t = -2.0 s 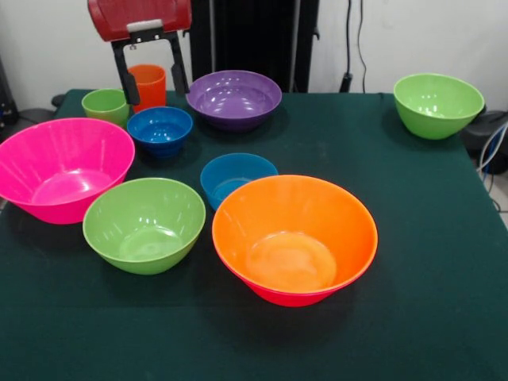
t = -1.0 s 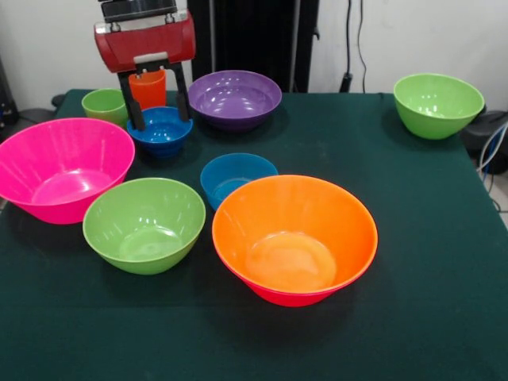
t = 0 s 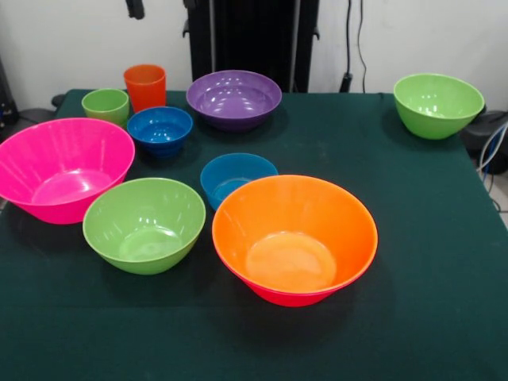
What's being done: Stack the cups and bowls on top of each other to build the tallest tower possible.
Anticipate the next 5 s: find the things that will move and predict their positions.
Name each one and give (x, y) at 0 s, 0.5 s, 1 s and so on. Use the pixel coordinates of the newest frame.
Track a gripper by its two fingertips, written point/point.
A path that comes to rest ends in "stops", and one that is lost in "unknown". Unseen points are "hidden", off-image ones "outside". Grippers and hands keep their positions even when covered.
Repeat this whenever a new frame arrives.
gripper: (188, 7)/(148, 15) (135, 16)/(92, 19) (108, 59)/(67, 61) (116, 98)/(76, 99) (131, 124)/(93, 126) (149, 149)/(113, 153) (165, 173)/(131, 177) (156, 184)/(124, 188) (146, 188)/(116, 191) (142, 186)/(113, 187) (142, 162)/(116, 160)

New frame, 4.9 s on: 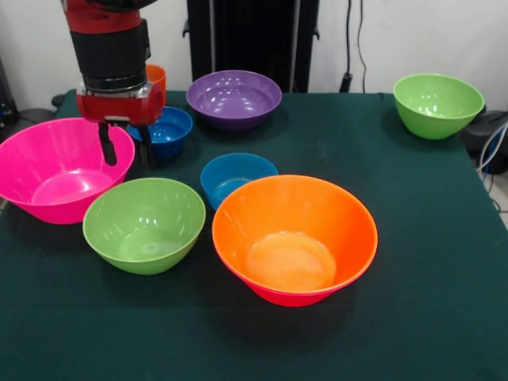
large pink bowl: (64, 169) (64, 169) (64, 169) (64, 169) (64, 169) (67, 164) (71, 160) (70, 160) (74, 161) stops
gripper: (142, 167)/(115, 165) (139, 141)/(114, 137) (133, 132)/(109, 128) (131, 133)/(108, 129) (146, 144)/(123, 140) (152, 148)/(129, 145) (155, 150)/(133, 147) (158, 150)/(135, 148) (145, 148)/(145, 148) stops

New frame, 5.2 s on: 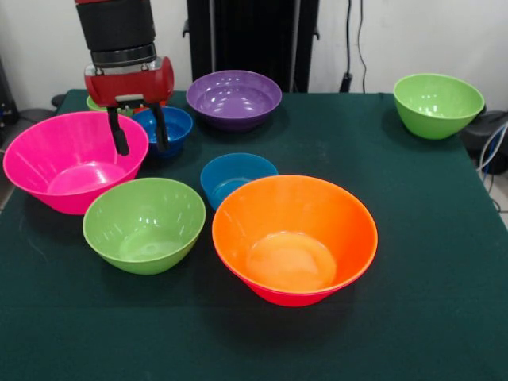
gripper: (156, 149)/(129, 151) (152, 140)/(122, 142) (153, 135)/(122, 138) (170, 140)/(139, 146) (191, 152)/(161, 159) (191, 158)/(161, 164) (187, 153)/(157, 159) (164, 114)/(131, 118) (129, 87)/(95, 90) (108, 88)/(74, 89) (116, 101)/(84, 103)

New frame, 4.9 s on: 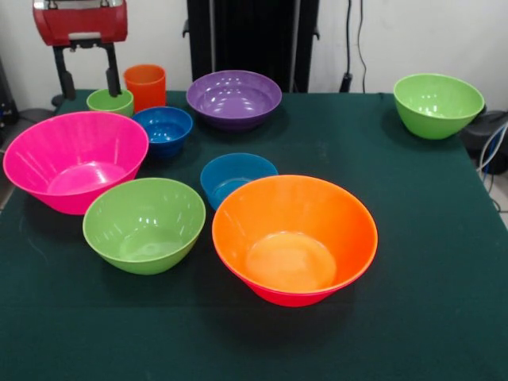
gripper: (110, 93)/(76, 95) (131, 115)/(100, 119) (147, 129)/(118, 135) (154, 141)/(125, 147) (154, 150)/(126, 157) (161, 159)/(133, 166) (163, 163)/(136, 171) (160, 165)/(132, 173) (149, 167)/(120, 172) (138, 161)/(109, 164) (135, 156)/(106, 158)

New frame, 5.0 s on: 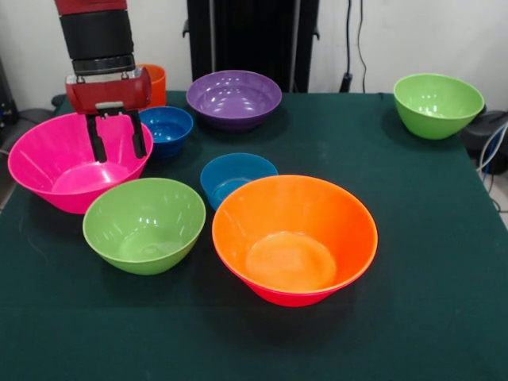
gripper: (136, 155)/(107, 158) (146, 148)/(117, 150) (175, 137)/(146, 138) (152, 142)/(123, 139) (119, 141)/(91, 136) (116, 153)/(91, 148) (127, 156)/(101, 151) (166, 148)/(139, 144) (176, 144)/(150, 140) (157, 141)/(131, 136) (160, 145)/(135, 141)

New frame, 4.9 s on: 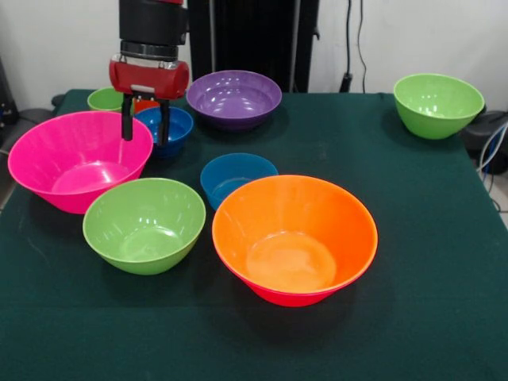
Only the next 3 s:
large pink bowl: (80, 160) (80, 160) (81, 160) (81, 160) (81, 160) (77, 160) (67, 160)
gripper: (156, 142)/(130, 137) (168, 152)/(144, 148) (171, 157)/(147, 153) (165, 159)/(142, 155) (159, 158)/(137, 154) (152, 157)/(131, 152) (134, 157)/(128, 156)

